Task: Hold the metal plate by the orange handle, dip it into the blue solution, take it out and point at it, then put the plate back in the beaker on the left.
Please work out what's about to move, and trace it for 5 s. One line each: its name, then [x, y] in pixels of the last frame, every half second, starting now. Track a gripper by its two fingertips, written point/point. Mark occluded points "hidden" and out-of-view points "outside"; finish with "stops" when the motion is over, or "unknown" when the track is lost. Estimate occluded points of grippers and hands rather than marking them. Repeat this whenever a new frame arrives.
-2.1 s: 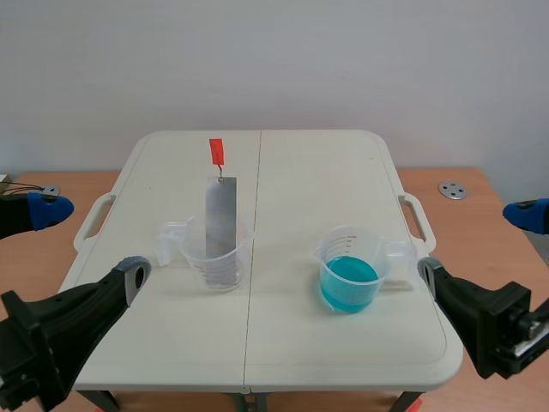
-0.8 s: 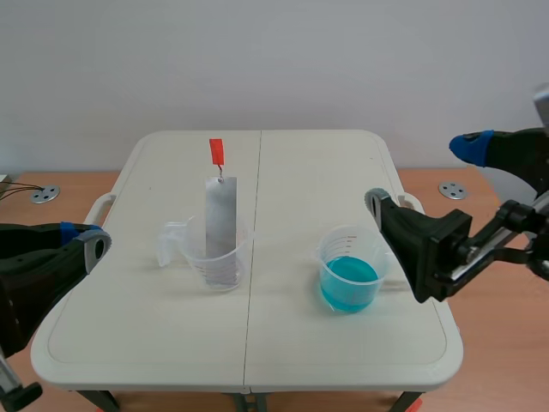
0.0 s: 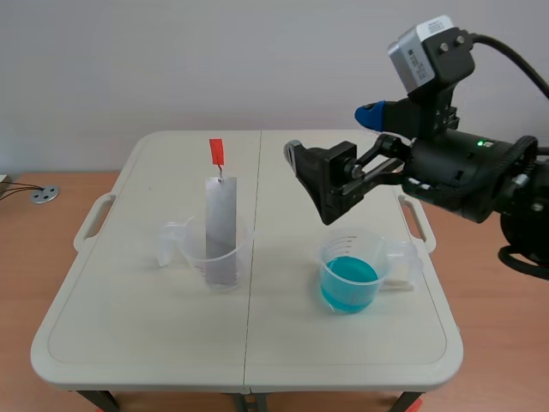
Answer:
metal plate with orange handle: [220, 221] [220, 221] [220, 221] [220, 221] [220, 221] [219, 221] [213, 218] [204, 213] [199, 191] [194, 186] [193, 132]
robot's right gripper: [295, 148]/[359, 118] [238, 158]/[297, 136] [186, 151]/[244, 131] [173, 158]/[230, 142] [177, 158]/[219, 147] [193, 155]/[206, 151] [193, 155]/[194, 155] [178, 154]/[179, 154] [180, 129]/[180, 129] [163, 125]/[164, 125] [168, 39]/[168, 39]

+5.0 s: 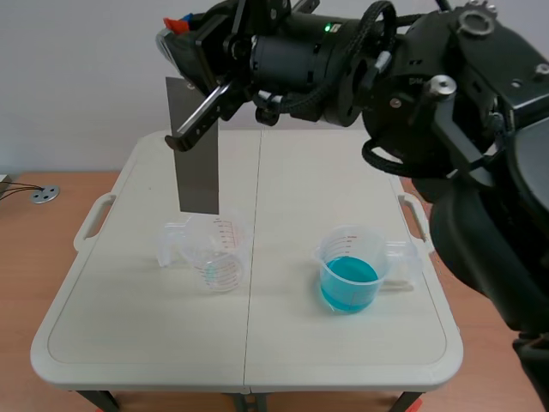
metal plate with orange handle: [193, 132] [255, 121] [322, 149] [351, 131] [371, 120] [376, 120] [376, 120] [376, 119] [376, 118] [381, 131] [388, 157]
robot's left gripper: outside outside outside [71, 244]/[71, 244] [171, 227]/[171, 227] [241, 228]/[241, 228] [266, 211]/[266, 211] [266, 212]/[266, 212] [111, 170]/[111, 170] outside outside
robot's right gripper: [168, 39]/[168, 39] [234, 23]/[234, 22] [321, 50]/[321, 49] [368, 30]/[369, 30] [384, 12]/[384, 11] [388, 11]/[388, 11] [387, 12]/[388, 11] [387, 12]/[388, 11] [387, 12]/[387, 12] [399, 32]/[400, 31] [399, 71]/[399, 71]

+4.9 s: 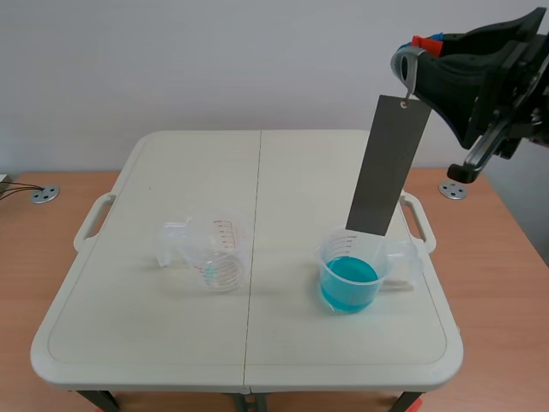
metal plate with orange handle: [389, 149] [381, 190] [359, 221] [355, 236] [355, 235] [355, 235] [355, 235] [355, 232] [354, 215] [356, 196] [374, 166]
robot's right gripper: [406, 58]/[406, 58] [385, 116]/[386, 115] [359, 162]/[359, 162] [355, 187]/[356, 187] [355, 184]/[355, 184] [355, 184]/[355, 184] [355, 184]/[355, 184] [355, 184]/[355, 184] [345, 155]/[346, 154] [361, 127]/[361, 127] [380, 83]/[381, 82]

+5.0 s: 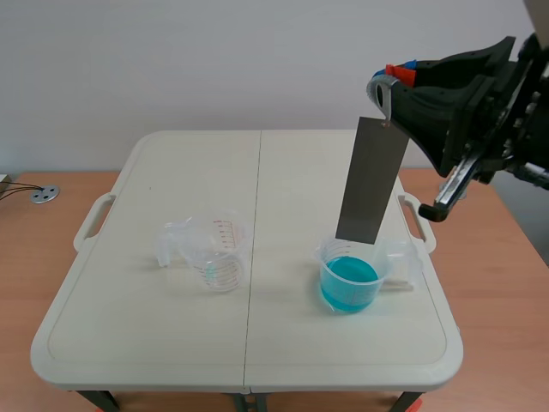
metal plate with orange handle: [374, 166] [377, 150] [379, 138] [379, 139] [379, 140] [379, 140] [379, 140] [379, 140] [355, 124] [331, 108] [294, 102]
robot's left gripper: outside outside [123, 215]/[123, 215] [217, 215]/[217, 215] [262, 224]/[262, 224] [275, 225]/[275, 225] [160, 188]/[160, 188] outside outside outside outside
robot's right gripper: [380, 83]/[381, 82] [388, 44]/[388, 44] [391, 40]/[392, 40] [391, 40]/[392, 40] [391, 41]/[391, 40] [391, 41]/[391, 40] [391, 41]/[391, 40] [391, 41]/[391, 40] [389, 25]/[389, 25] outside [281, 1]/[282, 0]

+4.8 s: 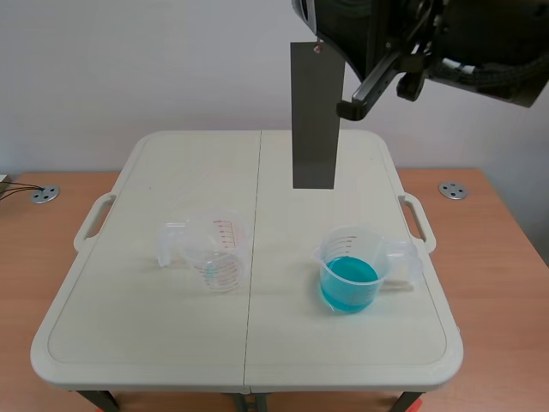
metal plate with orange handle: [317, 98] [259, 109] [211, 125] [191, 141] [195, 155] [199, 188] [201, 217] [204, 222] [209, 222] [214, 221] [214, 221]
robot's right gripper: outside [242, 7]/[243, 7] [183, 38]/[184, 38] [162, 63]/[163, 63] [165, 69]/[165, 69] [173, 121]/[174, 121] [168, 168]/[169, 168] [169, 170]/[170, 169] [153, 180]/[209, 144] [182, 141]/[239, 106] [237, 157]/[297, 112]

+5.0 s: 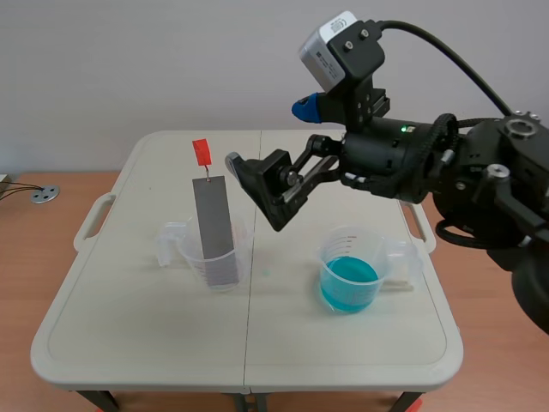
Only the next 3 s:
robot's left gripper: outside outside outside/[36, 182] [39, 193]/[125, 245] stops
robot's right gripper: [237, 157]/[297, 112] [276, 198]/[339, 144] [320, 246]/[384, 190] [351, 260]/[420, 204] stops

